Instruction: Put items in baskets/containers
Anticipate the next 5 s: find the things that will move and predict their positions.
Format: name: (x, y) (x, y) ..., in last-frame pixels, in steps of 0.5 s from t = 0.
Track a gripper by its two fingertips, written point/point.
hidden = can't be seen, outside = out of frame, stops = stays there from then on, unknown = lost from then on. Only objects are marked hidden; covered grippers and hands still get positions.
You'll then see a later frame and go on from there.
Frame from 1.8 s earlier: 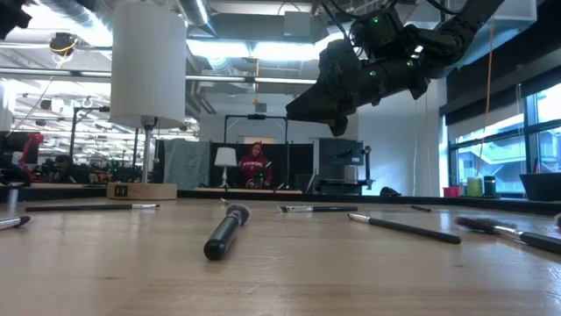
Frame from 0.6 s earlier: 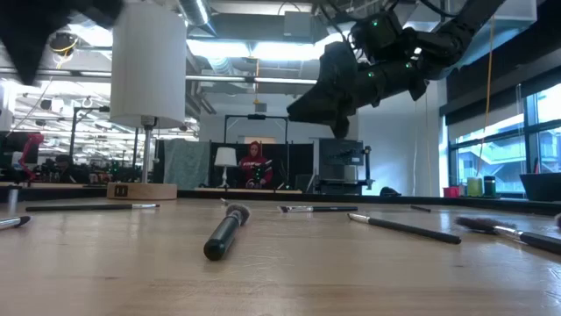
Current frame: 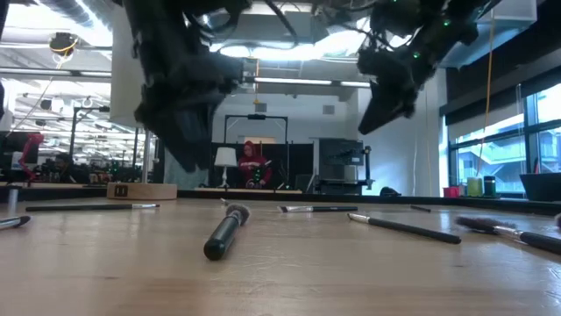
slim black makeup brush: (317, 209) (317, 209) (317, 209) (320, 209) (323, 198) (316, 145) (326, 134) (337, 123) (329, 103) (327, 93) (329, 87)
robot's left gripper: (193, 169)/(206, 167) (216, 100)/(232, 95) (223, 120)/(240, 120) (216, 138)/(231, 143) (216, 140)/(232, 144) (201, 128)/(214, 136) (258, 115)/(268, 116) (219, 166)/(229, 169) (283, 86)/(295, 75) (294, 66)/(306, 51) (296, 66)/(310, 47)
robot's right gripper: (359, 132)/(360, 134) (333, 175)/(330, 175) (320, 213)/(316, 212) (326, 229)/(326, 228) (322, 196)/(322, 197) (303, 132)/(303, 135) (309, 112)/(309, 115) (329, 119)/(328, 121) (322, 97)/(322, 99) (321, 89)/(321, 91) (321, 80)/(320, 82)

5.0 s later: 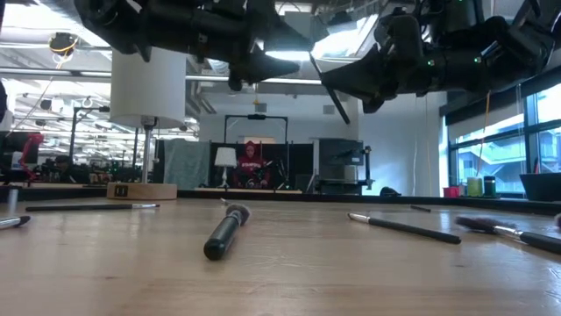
slim black makeup brush: (329, 87) (329, 87) (329, 88) hidden hidden hidden hidden (7, 28) (5, 47) hidden hidden
robot's left gripper: (296, 66)/(310, 47) (314, 69)/(327, 52) (315, 67)/(319, 62) (309, 75)/(311, 73) (208, 47)/(209, 44) (19, 50)/(21, 47) outside (0, 36)/(4, 34) outside outside outside
robot's right gripper: (321, 80)/(320, 82) (321, 81)/(320, 82) (321, 81)/(320, 82) (320, 83)/(320, 86) (324, 110)/(327, 116) stops

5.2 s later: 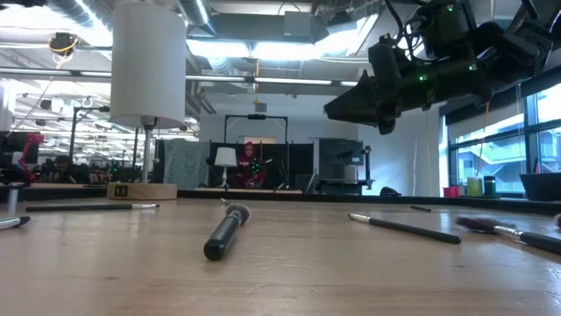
black makeup brush with long silver ferrule: (227, 204) (227, 204) (227, 204) (227, 204) (225, 203) (225, 183) (235, 134) (245, 86) (257, 60) (268, 67) (269, 71)
robot's left gripper: outside (136, 127)/(146, 128) (212, 169)/(222, 170) (224, 185)/(238, 184) (217, 198)/(228, 197) (207, 195)/(209, 195) (188, 110)/(191, 110) (235, 56)/(238, 54) (263, 48)/(266, 46) (267, 43)/(270, 40) (265, 42)/(269, 40)
robot's right gripper: (324, 112)/(327, 117) (323, 98)/(323, 104) (387, 133)/(390, 134) (391, 133)/(394, 135) (390, 133)/(393, 134) (390, 133)/(394, 134) (365, 115)/(369, 119) (296, 49)/(290, 63) (258, 56)/(257, 70) (256, 73)/(261, 96) (257, 82)/(257, 86)

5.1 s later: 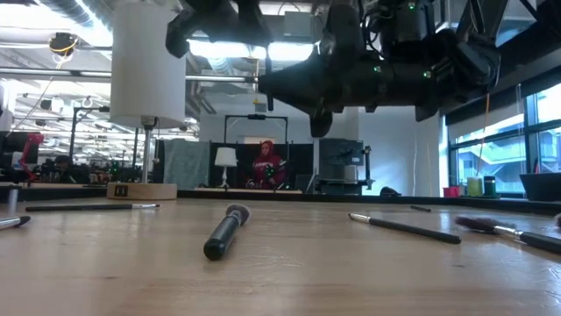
black makeup brush with long silver ferrule: (268, 71) (271, 104) (271, 117) (271, 115) (271, 114) (257, 144) (235, 193) (179, 213) (166, 214) stops
robot's left gripper: (266, 42)/(269, 40) (245, 64)/(251, 60) (237, 48)/(225, 58) (266, 74)/(252, 102) (265, 87)/(258, 98) (252, 99)/(248, 105) (210, 114)/(204, 120) (134, 150)/(131, 152) (83, 81)/(84, 82) (1, 46)/(1, 46) (22, 77)/(24, 77)
robot's right gripper: (257, 86)/(257, 88) (278, 137)/(277, 140) (283, 147)/(282, 151) (273, 132)/(272, 138) (272, 131)/(272, 136) (271, 132)/(271, 137) (260, 111)/(261, 133) (294, 123)/(291, 140) (219, 160)/(222, 165) (175, 224)/(178, 221) (185, 240)/(185, 239)

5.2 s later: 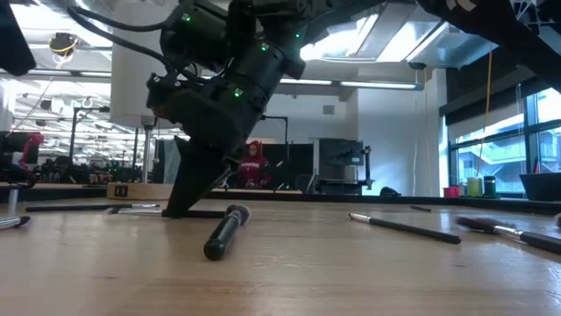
black makeup brush with long silver ferrule: (166, 213) (107, 165) (49, 117) (5, 74) (25, 57) (73, 82) (149, 100) (225, 56) (213, 60) (211, 62) (209, 65)
robot's left gripper: (25, 71)/(32, 67) outside/(3, 47) outside outside (108, 29)/(113, 22) outside outside outside (181, 45)/(195, 39) (194, 39)/(209, 30) (207, 37)/(214, 33)
robot's right gripper: (180, 215)/(181, 215) (81, 117)/(83, 120) (34, 67)/(38, 71) outside (12, 41)/(16, 45) (69, 75)/(71, 79) (148, 88)/(150, 90) (226, 51)/(228, 54) (209, 53)/(210, 56) stops

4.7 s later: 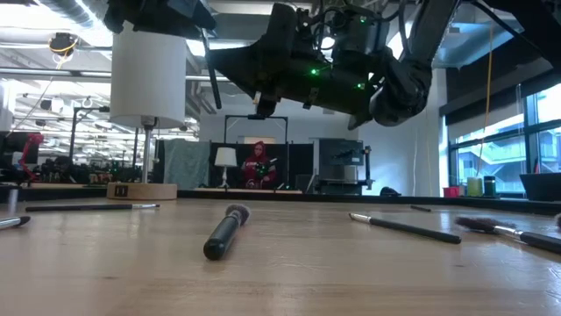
black makeup brush with long silver ferrule: (210, 63) (209, 67) (175, 68) hidden hidden hidden hidden hidden hidden hidden hidden
robot's left gripper: (200, 34)/(213, 26) (211, 37)/(213, 36) (184, 41)/(185, 40) (12, 83)/(14, 82) outside outside outside (17, 39)/(25, 35) (29, 112)/(28, 116) outside outside
robot's right gripper: (206, 55)/(206, 58) (205, 55)/(206, 58) (209, 92)/(211, 106) (213, 91)/(214, 111) (213, 91)/(214, 110) (213, 91)/(214, 109) (213, 91)/(214, 110) (209, 95)/(210, 114) stops

